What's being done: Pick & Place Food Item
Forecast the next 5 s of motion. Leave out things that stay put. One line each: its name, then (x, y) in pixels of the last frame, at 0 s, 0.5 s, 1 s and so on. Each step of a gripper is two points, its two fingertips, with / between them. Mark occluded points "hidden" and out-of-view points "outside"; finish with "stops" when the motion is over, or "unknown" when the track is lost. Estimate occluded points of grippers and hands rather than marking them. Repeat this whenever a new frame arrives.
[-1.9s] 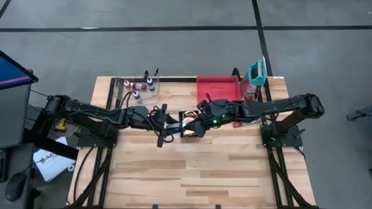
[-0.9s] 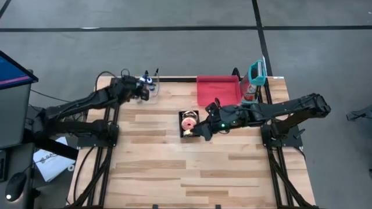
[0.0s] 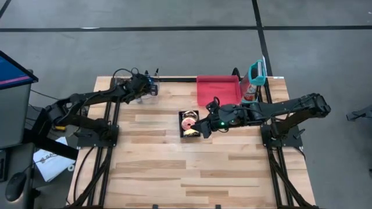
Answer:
red snack packet: (245, 117) (245, 117) (245, 117) (245, 117) (245, 117) (245, 117) (245, 117) (245, 117) (240, 120) (223, 126) (209, 117)
robot's left gripper: (146, 85)/(150, 86) (142, 80)/(149, 81) (152, 85)/(157, 88) (160, 104)/(161, 109) (162, 107)/(163, 114) stops
robot's right gripper: (191, 127)/(195, 124) (191, 127)/(195, 123) (207, 132)/(213, 129) (221, 137)/(227, 135) (227, 132)/(233, 129) (232, 127)/(237, 125) (234, 127)/(239, 125) (235, 127)/(237, 126) (236, 127)/(236, 127) (223, 133)/(223, 133) (210, 113)/(210, 113)

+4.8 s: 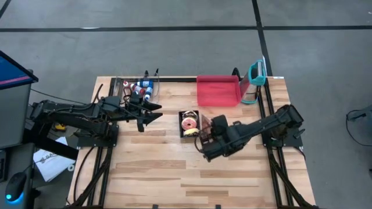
red snack packet: (208, 128) (211, 100) (214, 93) stops
robot's left gripper: (162, 106)/(163, 113) (162, 106)/(163, 113) (162, 105)/(163, 113) (162, 105)/(163, 113) (160, 104)/(161, 112) (149, 106)/(150, 114) (146, 110)/(146, 116) (144, 120)/(144, 123) (146, 121)/(147, 122) (148, 121)/(148, 122) (149, 122)/(149, 123)
robot's right gripper: (215, 128)/(215, 128) (214, 90)/(214, 90) (225, 80)/(225, 80) (218, 85)/(218, 85) (206, 87)/(209, 87) (208, 101)/(211, 100) (213, 125)/(215, 124) (212, 135)/(214, 133) (213, 137)/(215, 135) (203, 134)/(204, 132) (208, 134)/(208, 132)

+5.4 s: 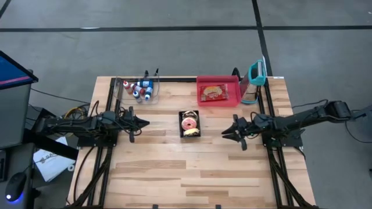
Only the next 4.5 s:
robot's right gripper: (222, 136)/(221, 133) (229, 132)/(228, 130) (234, 130)/(233, 127) stops

